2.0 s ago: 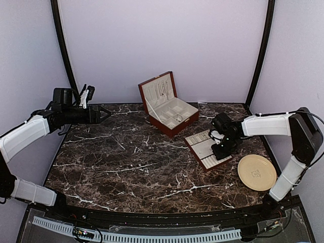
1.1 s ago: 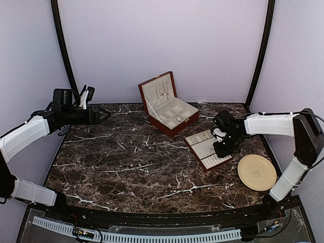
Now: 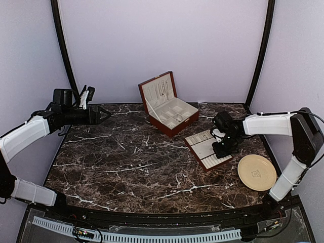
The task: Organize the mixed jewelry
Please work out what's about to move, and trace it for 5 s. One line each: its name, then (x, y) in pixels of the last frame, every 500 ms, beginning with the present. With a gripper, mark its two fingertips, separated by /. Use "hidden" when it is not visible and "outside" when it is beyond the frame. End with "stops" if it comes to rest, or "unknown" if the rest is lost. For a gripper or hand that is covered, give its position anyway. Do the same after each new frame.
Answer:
robot's left gripper: (101, 116)/(110, 115) (101, 116)/(110, 115) (101, 116)/(110, 115) (101, 116)/(111, 115) (100, 116)/(110, 115) (91, 112)/(103, 111) (88, 112)/(101, 111) (88, 112)/(100, 111) (87, 115)/(100, 114) (97, 119)/(107, 119) (125, 134)/(131, 134)
robot's right gripper: (219, 155)/(219, 155) (220, 154)/(222, 153) (223, 153)/(224, 153) (222, 155)/(223, 155) (221, 155)/(223, 154) (218, 137)/(225, 136) (188, 139)/(198, 137) (151, 161)/(159, 158) (136, 155)/(141, 152) (144, 148)/(147, 147) (167, 140)/(171, 139)

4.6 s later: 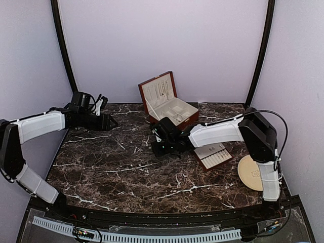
red jewelry tray with cream lining: (208, 149) (208, 149) (208, 149) (208, 149) (208, 149) (208, 149) (208, 149) (208, 149) (208, 149) (207, 150) (200, 155)
robot's left gripper: (109, 125)/(118, 125) (126, 140)/(132, 140) (128, 140)/(132, 141) (129, 140)/(132, 140) (131, 141)/(132, 141) (133, 140)/(133, 140) (128, 112)/(128, 112) (120, 113)/(120, 113) (121, 111)/(121, 111) (120, 107)/(120, 107) (120, 107)/(120, 107)
robot's right gripper: (154, 149)/(157, 148) (172, 142)/(176, 141) (173, 143)/(178, 142) (175, 146)/(179, 145) (175, 146)/(179, 145) (181, 143)/(185, 142) (215, 139)/(222, 139) (228, 139)/(239, 145) (218, 140)/(229, 144) (211, 136)/(221, 138) (201, 144)/(210, 144)

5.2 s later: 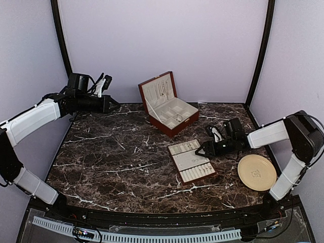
red jewelry tray with cream lining: (192, 161) (182, 167) stops
robot's left gripper: (120, 106)/(120, 106) (130, 112)/(130, 112) (154, 122)/(154, 122) (167, 139)/(167, 139) (162, 140)/(162, 140) (162, 140)/(162, 140) (162, 141)/(162, 141) (162, 140)/(162, 140) (158, 142)/(166, 141) (145, 133)/(156, 131) (127, 128)/(137, 128)
robot's right gripper: (196, 153)/(205, 152) (192, 146)/(201, 146) (189, 136)/(193, 134) (172, 141)/(176, 140) (168, 139)/(172, 139) (165, 144)/(168, 144) (164, 143)/(165, 143) (163, 141)/(164, 142) (166, 141)/(166, 141) (177, 146)/(177, 146) (180, 158)/(180, 158)

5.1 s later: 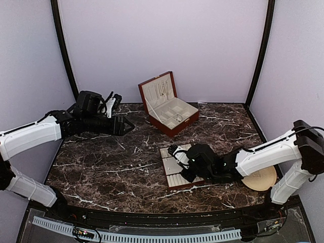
robot's right gripper: (179, 163)/(179, 163) (173, 166)/(173, 166) (172, 169)/(172, 168) (172, 169)/(172, 169) (172, 170)/(172, 170) (172, 171)/(172, 170) (172, 172)/(172, 172) (172, 175)/(172, 174) (172, 179)/(172, 176) (170, 180)/(171, 175) (170, 179)/(172, 171)

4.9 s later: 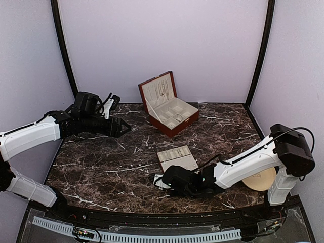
robot's right gripper: (169, 181)/(170, 175) (167, 159)/(170, 154) (170, 172)/(170, 171) (170, 173)/(170, 173) (171, 174)/(171, 174) (171, 174)/(171, 174) (170, 173)/(170, 172) (171, 168)/(172, 168) (169, 172)/(172, 168) (170, 173)/(172, 170) (171, 168)/(173, 166)

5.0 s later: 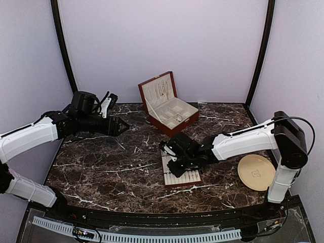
robot's right gripper: (170, 168)/(173, 165) (167, 168)/(172, 164) (167, 173)/(171, 169) (167, 173)/(171, 169) (167, 170)/(169, 169) (167, 166)/(168, 165) (169, 167)/(170, 166) (167, 165)/(168, 164) (168, 169)/(169, 168) stops

